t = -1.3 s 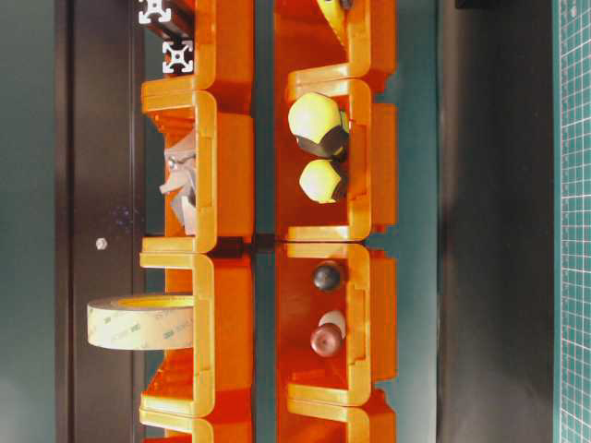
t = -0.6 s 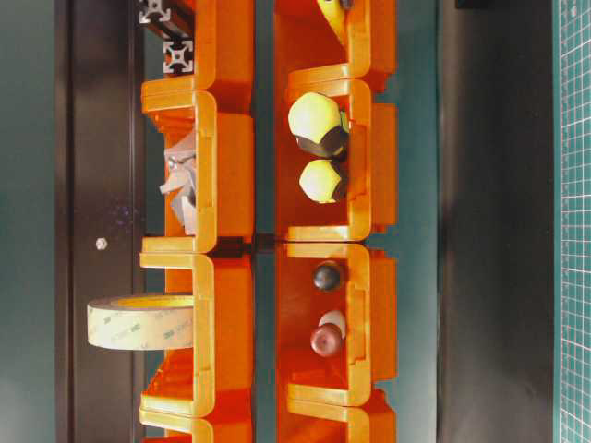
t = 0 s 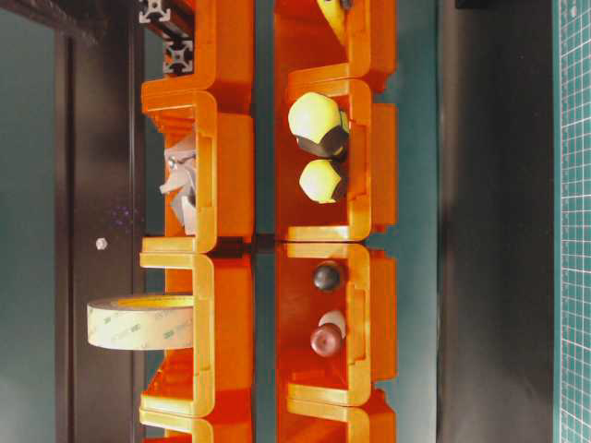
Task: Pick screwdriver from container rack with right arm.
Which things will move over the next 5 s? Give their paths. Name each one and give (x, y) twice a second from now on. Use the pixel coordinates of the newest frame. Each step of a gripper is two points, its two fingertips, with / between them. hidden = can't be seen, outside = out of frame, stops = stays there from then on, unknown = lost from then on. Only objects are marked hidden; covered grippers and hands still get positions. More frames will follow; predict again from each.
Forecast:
large yellow-black screwdriver: (320, 126) (320, 126) (320, 126) (320, 126) (322, 126) (297, 121) (273, 81) (262, 21) (262, 40) (476, 118) (572, 205)
black robot gripper: (95, 42)/(183, 48) (154, 73)/(247, 71) (214, 105)/(312, 93) (272, 134)/(373, 115) (305, 146)/(372, 128) (287, 142)/(328, 127) outside outside outside (499, 124)/(577, 100) (549, 181)/(588, 159)

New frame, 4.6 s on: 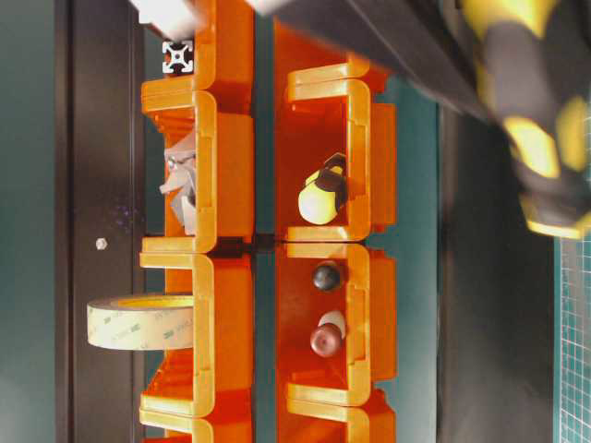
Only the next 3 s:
large yellow-black screwdriver: (540, 138) (581, 225) hidden hidden hidden hidden hidden
black robot gripper: (499, 124)/(577, 100) (564, 198)/(589, 176) (581, 197)/(589, 156) (589, 182)/(589, 129) (562, 161)/(588, 111) (402, 119)/(533, 90) (271, 13)/(369, 0)

